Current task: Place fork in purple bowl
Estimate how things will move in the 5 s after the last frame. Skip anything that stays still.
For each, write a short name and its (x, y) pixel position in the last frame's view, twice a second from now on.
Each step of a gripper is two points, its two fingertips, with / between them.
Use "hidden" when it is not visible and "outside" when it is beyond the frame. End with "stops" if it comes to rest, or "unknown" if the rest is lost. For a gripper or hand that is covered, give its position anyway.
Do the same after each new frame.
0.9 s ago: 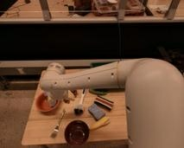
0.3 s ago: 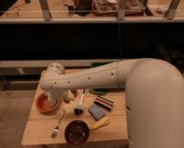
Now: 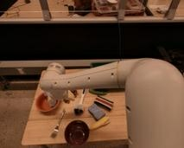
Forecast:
robot's right gripper: (71, 99)/(50, 102) (71, 99)/(50, 102) (71, 99)/(50, 102) (71, 99)/(50, 102) (70, 105)/(48, 107) (65, 117)/(43, 119) (63, 118)/(41, 121) (65, 118)/(46, 120) (63, 118)/(51, 119) (64, 119)/(52, 120) (65, 120)/(53, 119)

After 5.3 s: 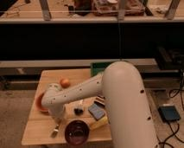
metal fork: (58, 124) (60, 125) (59, 123) (58, 119) (59, 114) (63, 112) (68, 113) (72, 118) (75, 124) (76, 128) (76, 130)
robot's right gripper: (64, 120)/(53, 119) (61, 119)/(56, 119) (61, 120)/(56, 119) (60, 117)/(54, 117) (61, 112)/(55, 112) (65, 106)/(60, 106) (69, 107)/(64, 107) (74, 113)/(68, 114) (76, 117)/(71, 118) (84, 118)/(68, 122) (85, 119)/(67, 124)

